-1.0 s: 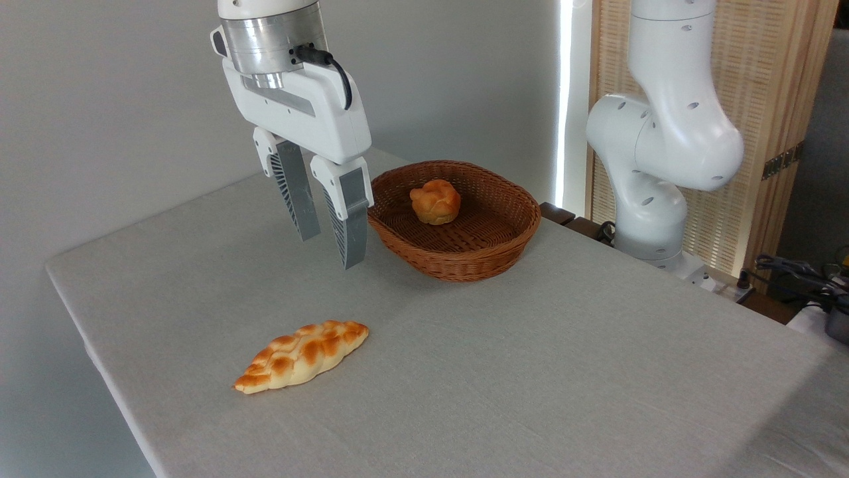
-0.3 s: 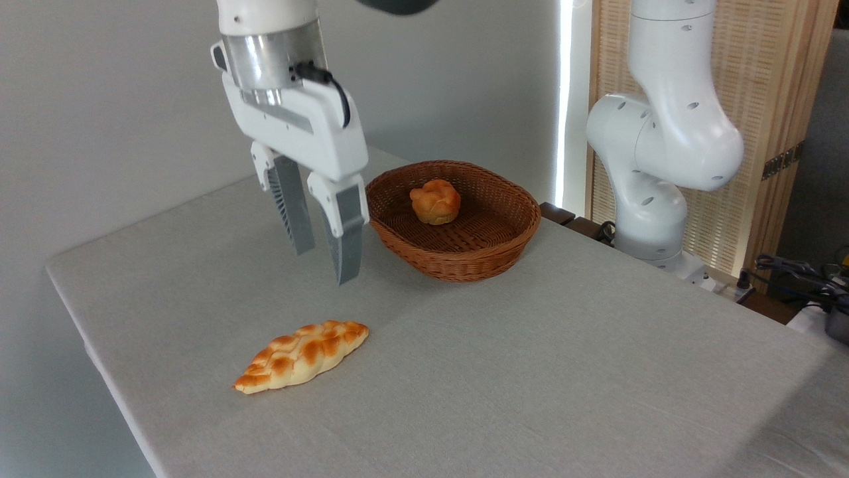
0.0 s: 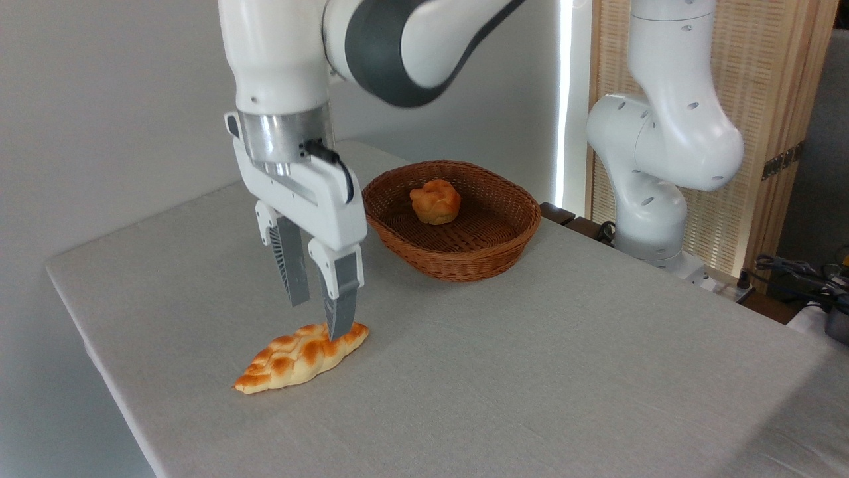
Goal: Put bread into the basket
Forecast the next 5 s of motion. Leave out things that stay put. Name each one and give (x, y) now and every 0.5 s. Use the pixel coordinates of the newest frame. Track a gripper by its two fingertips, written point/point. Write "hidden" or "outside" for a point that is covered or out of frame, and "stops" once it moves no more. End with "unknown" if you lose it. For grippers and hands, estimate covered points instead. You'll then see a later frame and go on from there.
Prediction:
long braided bread: (301, 356) (301, 356) (301, 356) (299, 354) (325, 298) (394, 214) (458, 200) (459, 206) (475, 235) stops
white gripper with gray fingers: (300, 303)/(340, 336) (297, 322)/(332, 357) (296, 335)/(328, 370) (297, 338)/(323, 369) (325, 284)/(346, 306) (392, 203)/(414, 219) (456, 193)/(472, 206) (458, 197)/(478, 214) (444, 190)/(474, 214) (361, 163)/(398, 192) (317, 196)/(361, 229)

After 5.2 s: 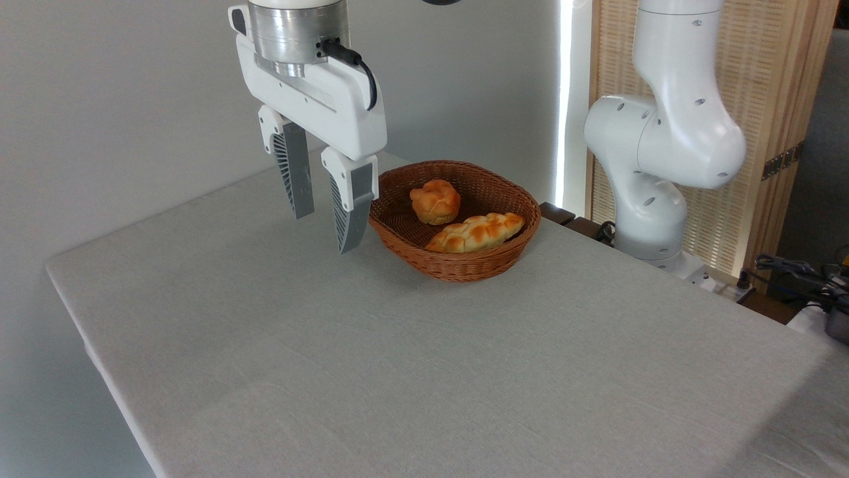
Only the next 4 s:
white gripper with gray fingers: (304, 215)/(350, 250) (302, 222)/(342, 251) (308, 229)/(352, 257) (313, 236)/(361, 263) (313, 234)/(359, 262) (317, 236)/(366, 264) (324, 239)/(378, 268) (330, 235)/(381, 266) (332, 232)/(379, 264)

